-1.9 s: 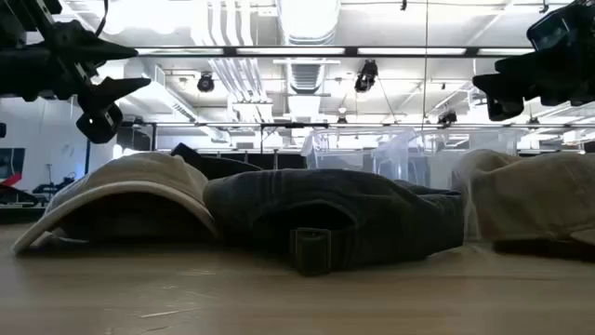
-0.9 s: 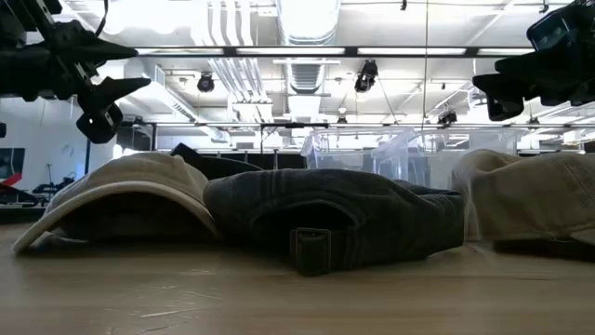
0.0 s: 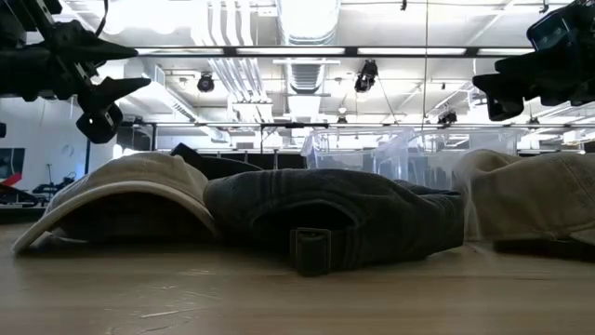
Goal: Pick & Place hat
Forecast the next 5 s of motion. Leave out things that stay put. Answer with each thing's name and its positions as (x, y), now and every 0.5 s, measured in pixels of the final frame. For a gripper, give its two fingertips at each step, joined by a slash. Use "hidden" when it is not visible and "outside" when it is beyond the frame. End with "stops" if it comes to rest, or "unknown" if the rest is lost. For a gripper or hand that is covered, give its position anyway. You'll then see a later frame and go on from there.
tan baseball cap: (544, 202) (544, 202) (544, 202) (544, 202) (544, 202) (544, 202) (544, 202) (544, 202) (525, 171) (517, 180) (516, 184)
robot's right gripper: (495, 68)/(475, 81) (493, 63)/(477, 86) (484, 16)/(473, 43) (474, 73)/(478, 101) (574, 53)/outside outside outside outside outside (586, 76)/outside (518, 113)/(544, 119)

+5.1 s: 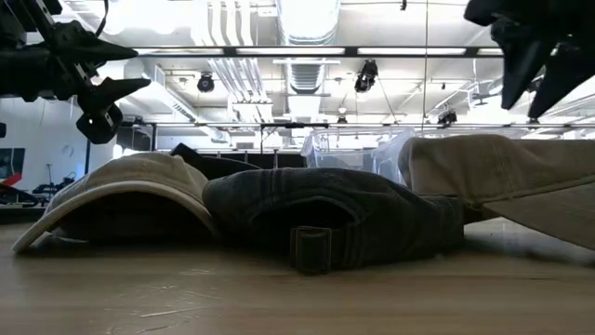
tan baseball cap: (516, 184) (516, 184) (516, 184) (516, 184) (493, 191) (442, 190) (406, 193) (372, 197) (352, 184) (330, 94) (397, 67)
dark denim cap with buckle: (335, 219) (335, 219) (335, 219) (335, 219) (321, 219) (293, 217) (279, 216) (246, 217) (230, 214) (225, 216) (225, 216)
tan baseball cap: (125, 202) (125, 202) (125, 202) (125, 202) (123, 202) (111, 202) (104, 202) (81, 202) (70, 200) stops
black baseball cap: (218, 184) (218, 184) (218, 184) (218, 184) (218, 184) (213, 185) (209, 185) (203, 186) stops
robot's right gripper: (510, 109)/(533, 116) outside outside outside outside (547, 145)/(575, 173) (465, 173)/(489, 189) (438, 185)/(449, 198) (432, 177)/(432, 177) (407, 4)/(407, 4) outside

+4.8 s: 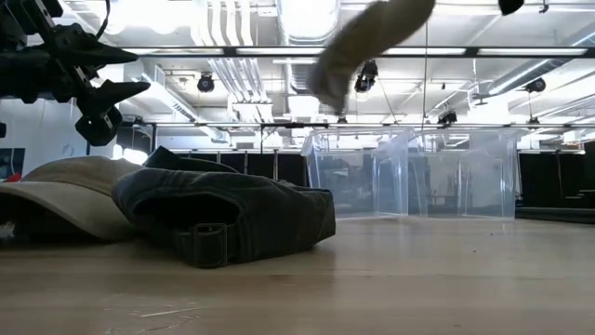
tan baseball cap: (367, 42) (441, 104) (446, 126) (451, 148) (463, 169) (473, 177) stops
clear plastic bin: (453, 172) (453, 172) (455, 172) (457, 172) (460, 173) (464, 173) stops
robot's left gripper: (143, 88)/(134, 65) (143, 88)/(134, 65) (143, 88)/(134, 65) (143, 88)/(134, 65) (143, 88)/(134, 65) (143, 88)/(134, 65) (143, 88)/(134, 65) (143, 87)/(134, 64) (143, 89)/(134, 66) (151, 66)/(145, 42) (72, 117)/(77, 90)
robot's right gripper: outside (471, 38)/(471, 38) (477, 61)/(477, 61) (465, 99)/(465, 99) (471, 110)/(471, 110) (484, 126)/(488, 127) (482, 94)/(497, 97) (455, 59)/(464, 68) (454, 53)/(462, 71) (441, 27)/(452, 55) (350, 12)/(369, 54)

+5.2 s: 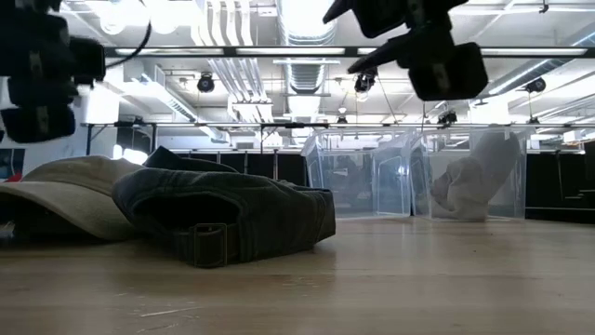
dark denim cap with buckle: (225, 216) (225, 216) (345, 219) (465, 222) (458, 222) (426, 221) (408, 219) (404, 217) stops
tan baseball cap: (69, 200) (69, 200) (132, 201) (195, 202) (192, 201) (173, 197) (152, 183) (221, 139) (353, 78) (441, 91) (464, 144)
robot's left gripper: (72, 102)/(72, 79) outside (153, 158)/(152, 143) (199, 105)/(196, 92) (200, 143)/(199, 139) (158, 186)/(159, 181) (141, 144)/(140, 129) (162, 110)/(163, 93) (218, 47)/(219, 32) (222, 60)/(224, 48) (227, 68)/(230, 56)
robot's right gripper: (329, 25)/(350, 67) (253, 86)/(278, 121) (332, 201)/(365, 226) (402, 73)/(440, 114) (263, 54)/(298, 106) (148, 148)/(184, 199) (201, 131)/(228, 163) (275, 74)/(276, 74) outside (476, 48)/(476, 48) (458, 118)/(458, 118)

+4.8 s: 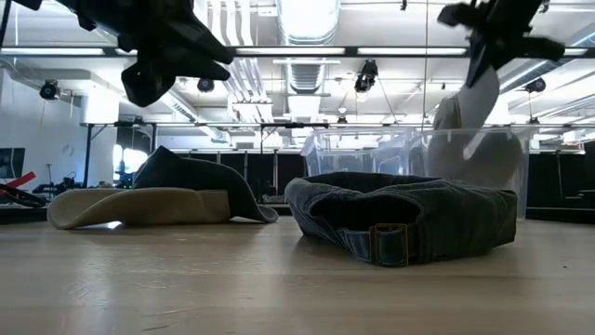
tan baseball cap: (480, 177) (493, 175) stops
dark denim cap with buckle: (402, 217) (402, 217) (402, 217) (402, 217) (402, 217) (402, 217) (402, 217) (402, 217) (402, 217) (402, 217) (416, 218)
tan baseball cap: (459, 130) (471, 165) stops
tan baseball cap: (139, 207) (139, 207) (139, 207) (139, 207) (139, 207) (139, 207) (139, 207) (139, 207) (148, 191) (158, 172) (232, 26)
black baseball cap: (199, 186) (199, 186) (199, 186) (199, 186) (199, 186) (199, 186) (199, 186) (199, 186) (222, 182) (251, 177) (286, 162)
clear plastic bin: (469, 173) (481, 170) stops
robot's left gripper: (226, 67)/(229, 56) (226, 67)/(229, 55) (226, 68)/(229, 55) (231, 78)/(234, 67) (143, 151)/(145, 149) (125, 156)/(126, 156) (129, 168)/(132, 169) (141, 188)/(148, 197) (140, 211)/(145, 217) (159, 145)/(159, 145) outside
robot's right gripper: (470, 88)/(470, 88) (464, 145)/(465, 145) (486, 125)/(503, 127) (450, 68)/(463, 76) (369, 54)/(383, 73) (321, 50)/(334, 69) (403, 57)/(409, 68) (434, 82)/(437, 86) (440, 97)/(446, 100) (420, 65)/(428, 74) outside/(366, 3)

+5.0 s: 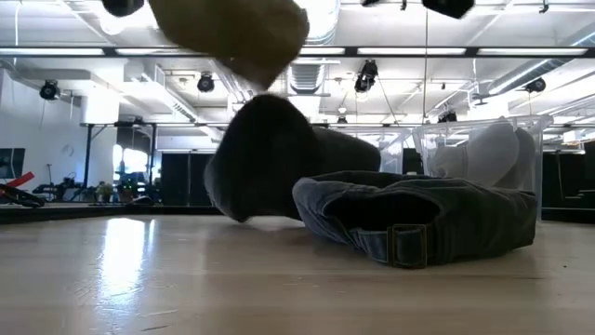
tan baseball cap: (232, 26) hidden hidden hidden hidden hidden hidden (475, 91) (473, 104) (471, 124) (468, 145)
black baseball cap: (286, 162) (277, 172) stops
clear plastic bin: (355, 173) (355, 173) (355, 173) (355, 173) (355, 173) (355, 173) (355, 173) (355, 173) (352, 173) (347, 173) (342, 173)
robot's left gripper: outside outside outside outside outside outside outside (236, 30)/outside (237, 26)/outside (235, 23)/outside (231, 14)/outside
robot's right gripper: outside/(366, 3) outside outside outside outside outside outside (458, 20)/(459, 21) (481, 68)/(484, 69) (468, 108)/(470, 108) (459, 127)/(461, 128)

